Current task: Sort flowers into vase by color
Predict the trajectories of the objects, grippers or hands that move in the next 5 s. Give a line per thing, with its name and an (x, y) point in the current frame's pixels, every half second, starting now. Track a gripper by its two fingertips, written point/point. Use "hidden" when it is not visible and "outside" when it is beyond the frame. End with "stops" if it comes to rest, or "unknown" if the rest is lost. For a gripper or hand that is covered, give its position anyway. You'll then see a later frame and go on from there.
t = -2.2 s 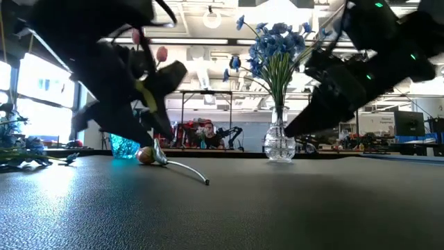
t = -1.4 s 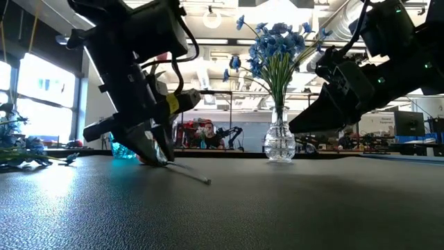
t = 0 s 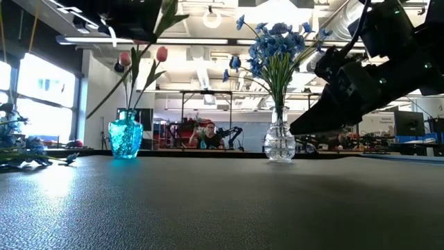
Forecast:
pink tulip: (151, 38) (194, 15) (232, 30) (240, 39) (248, 48) (231, 51) (183, 42) (136, 33) (117, 35) (117, 45) (118, 58)
left gripper: (153, 42)/(157, 38) outside (251, 9)/(255, 4) (254, 19)/(258, 15) (257, 29)/(260, 25) (237, 37)/(240, 32) (190, 34)/(194, 30) (144, 32)/(148, 28) (126, 36)/(130, 32) (128, 46)/(132, 41) (131, 59)/(135, 53)
right gripper: (292, 134)/(289, 128) (280, 36)/(297, 17) (275, 28)/(279, 3) (267, 30)/(274, 11) (259, 31)/(269, 18) (265, 37)/(275, 23) (281, 38)/(290, 24) (297, 40)/(305, 25) (303, 40)/(311, 25) stops

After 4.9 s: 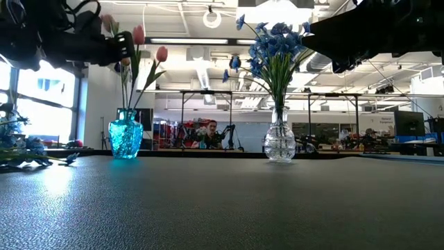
pink tulip: (117, 53) (123, 75) (122, 75) (123, 76) (125, 78) (127, 81) (127, 81) (121, 80) (111, 78) stops
blue flower bunch: (21, 149) (21, 149) (21, 149) (21, 149) (21, 149) (21, 149) (21, 149) (21, 150) (22, 151) (108, 97) (194, 42)
left gripper: (129, 54)/(132, 49) (139, 76)/(144, 68) (125, 62)/(132, 60) (119, 55)/(132, 56) (116, 51)/(129, 49) (116, 48)/(128, 44) outside outside (1, 153)/(10, 149) (98, 95)/(104, 91) (194, 37)/(199, 32)
right gripper: (302, 41)/(310, 26) (301, 42)/(309, 27) (301, 42)/(309, 27) (301, 42)/(309, 27) (301, 42)/(309, 27) (301, 42)/(309, 27) (301, 42)/(309, 28) (301, 44)/(309, 30) (302, 44)/(309, 31) (284, 49)/(294, 31) (266, 54)/(278, 32)

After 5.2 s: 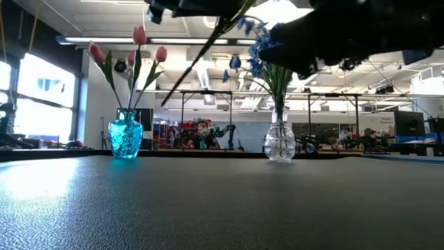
blue flower bunch: (229, 21) (243, 15) (248, 19) (290, 21) (290, 21) (287, 18) (277, 8) (277, 8) (282, 10) (322, 21) (305, 24)
left gripper: (232, 14)/(237, 9) (246, 10)/(250, 6) (248, 22)/(253, 15) (221, 55)/(231, 45) (259, 72)/(269, 64) (261, 74)/(266, 68) (259, 57)/(263, 52) (266, 52)/(269, 47) (266, 60)/(269, 55) (243, 116)/(248, 111) (245, 114)/(249, 109)
right gripper: (259, 56)/(271, 32) (228, 28)/(233, 12) (232, 33)/(234, 26) (271, 38)/(273, 30) (271, 38)/(273, 30) (273, 37)/(276, 26) (282, 27)/(291, 9) (286, 0)/(296, 0) outside (309, 17)/(312, 11) (300, 15)/(303, 10)

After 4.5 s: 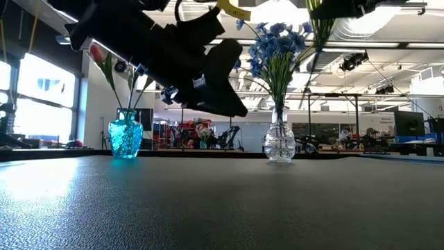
blue flower bunch: (322, 21) (305, 24) (292, 40) (288, 47) (288, 50) (288, 55) (287, 61) (287, 66) (289, 67) stops
left gripper: (243, 116)/(248, 111) (245, 114)/(249, 109) (247, 112)/(250, 107) (256, 93)/(260, 88) (259, 88)/(263, 83) (259, 88)/(263, 83) (259, 88)/(263, 83) (260, 88)/(264, 83) (260, 88)/(264, 83) (260, 88)/(264, 83) (261, 84)/(266, 79)
right gripper: (309, 17)/(312, 11) (300, 15)/(303, 10) (292, 37)/(295, 32) (288, 52)/(291, 46) (289, 56)/(292, 51) (288, 57)/(293, 55) (286, 57)/(293, 59) (287, 51)/(298, 56) (308, 37)/(317, 43) (318, 74)/(322, 71) (324, 100)/(323, 94)

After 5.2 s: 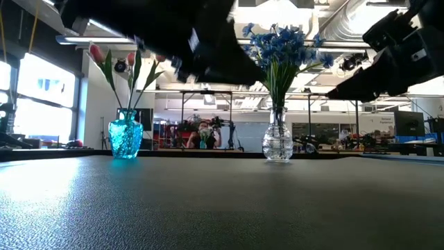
left gripper: (262, 81)/(267, 76) (237, 59)/(241, 53) (198, 79)/(203, 74) (182, 85)/(187, 79) (159, 82)/(164, 76) (139, 77)/(143, 72) (124, 69)/(128, 62) (103, 58)/(108, 51) (96, 36)/(100, 31) (99, 41)/(103, 36) (105, 45)/(108, 40)
right gripper: (327, 98)/(325, 94) (331, 89)/(328, 85) (332, 47)/(329, 42) (346, 53)/(343, 47) (349, 60)/(346, 54) (352, 66)/(349, 60) (352, 67)/(350, 60) (354, 65)/(352, 58) (356, 68)/(353, 61) (355, 73)/(352, 67) (357, 68)/(354, 62)

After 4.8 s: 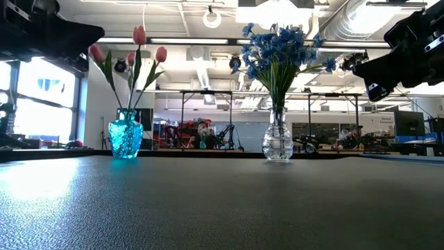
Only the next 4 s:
left gripper: (101, 36)/(105, 31) (110, 58)/(113, 52) stops
right gripper: (355, 74)/(352, 68) (359, 59)/(357, 53) stops

